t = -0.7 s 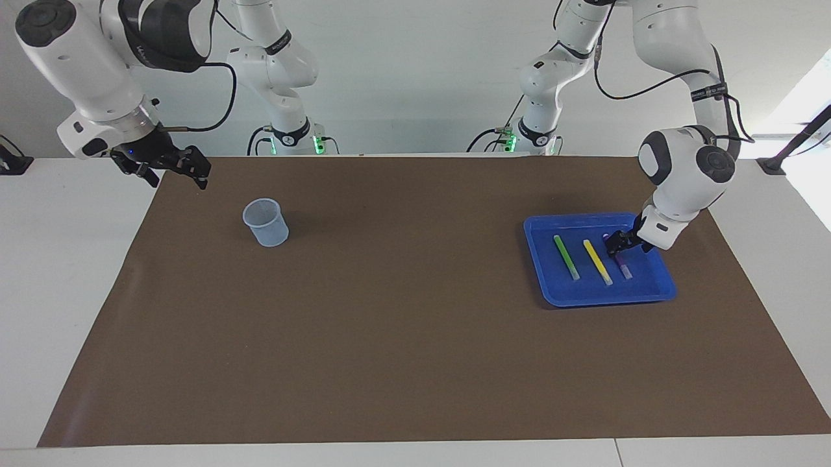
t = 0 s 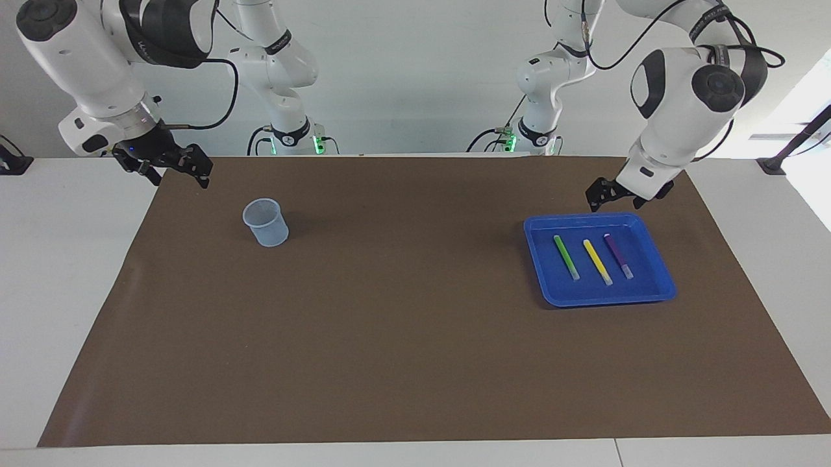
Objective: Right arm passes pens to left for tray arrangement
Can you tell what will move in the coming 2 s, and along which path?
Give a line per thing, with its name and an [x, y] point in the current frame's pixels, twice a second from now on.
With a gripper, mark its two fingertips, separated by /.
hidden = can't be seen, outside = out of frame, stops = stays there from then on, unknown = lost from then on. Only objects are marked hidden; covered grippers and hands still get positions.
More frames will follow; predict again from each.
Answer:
robot's left gripper: [595, 207]/[635, 204] [587, 154]/[629, 152] [581, 162]/[623, 160] stops

